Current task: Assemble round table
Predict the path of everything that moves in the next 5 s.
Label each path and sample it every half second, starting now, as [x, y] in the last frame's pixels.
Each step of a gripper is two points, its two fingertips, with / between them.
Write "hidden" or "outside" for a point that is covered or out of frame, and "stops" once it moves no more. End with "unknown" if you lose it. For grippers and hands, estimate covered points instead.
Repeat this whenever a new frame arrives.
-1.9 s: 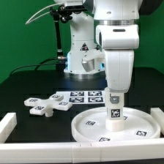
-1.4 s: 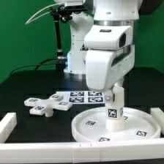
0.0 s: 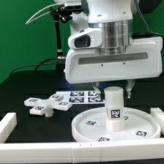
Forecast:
gripper: [105, 100]/[123, 98] [106, 98]/[123, 100] [110, 97]/[123, 101] [115, 96]/[122, 102] [108, 96]/[124, 102] [104, 97]/[129, 100] [102, 99]/[132, 98] [103, 101]/[131, 95] [107, 104]/[128, 96] [112, 106]/[123, 96] [119, 107]/[119, 96]

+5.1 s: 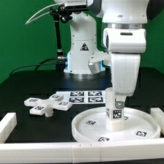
gripper: [120, 107]/[118, 96] [120, 107]/[112, 97] [117, 105]/[112, 98] [112, 105]/[113, 98] [108, 104]/[117, 98] [106, 103]/[121, 99] [106, 102]/[123, 100] [105, 101]/[124, 101] [107, 100]/[124, 102] [110, 99]/[122, 103] [109, 98]/[125, 105]

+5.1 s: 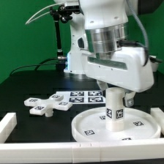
gripper: [109, 98]/[126, 105] [105, 100]/[132, 102] [105, 102]/[133, 101] [90, 90]/[118, 87] [77, 87]/[105, 83] [63, 87]/[90, 84] [56, 89]/[82, 86] [34, 91]/[60, 88] [33, 94]/[58, 91] [33, 99]/[58, 95] [35, 102]/[59, 98]

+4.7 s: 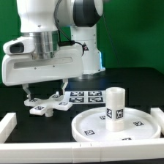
white cross-shaped table base: [48, 105] [48, 105] [48, 105] [48, 105] [48, 105] [48, 105] [55, 101] [67, 95] [78, 89] [90, 81] [102, 74]
gripper: [33, 99]/[58, 96] [35, 102]/[59, 98] [35, 104]/[59, 99] [34, 105]/[58, 101] [35, 107]/[58, 102] [36, 107]/[57, 103] [39, 106]/[55, 103] [51, 98]/[68, 95] [65, 92]/[82, 89] [76, 83]/[94, 80] [80, 80]/[98, 77]

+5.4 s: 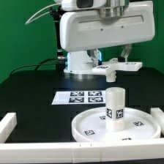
white cross-shaped table base: [111, 68] [112, 72] [116, 76] [115, 80] [114, 84] [114, 86] [114, 86] [115, 86] [115, 86] stops
gripper: [99, 69]/[118, 66] [102, 72]/[120, 68] [107, 77]/[125, 74] [105, 81]/[122, 77] [105, 87]/[122, 83] [105, 88]/[122, 84] [105, 88]/[122, 84] [104, 88]/[123, 85] [105, 87]/[125, 87] [108, 86]/[124, 89] [111, 86]/[120, 90]

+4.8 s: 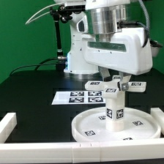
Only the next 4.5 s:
gripper: [110, 86]/[122, 90] [112, 85]/[119, 91] [114, 84]/[121, 92] [114, 74]/[125, 79] [110, 75]/[133, 76] [106, 76]/[135, 74] [102, 79]/[132, 73] [102, 81]/[124, 73] [104, 82]/[118, 74] [109, 83]/[112, 76]

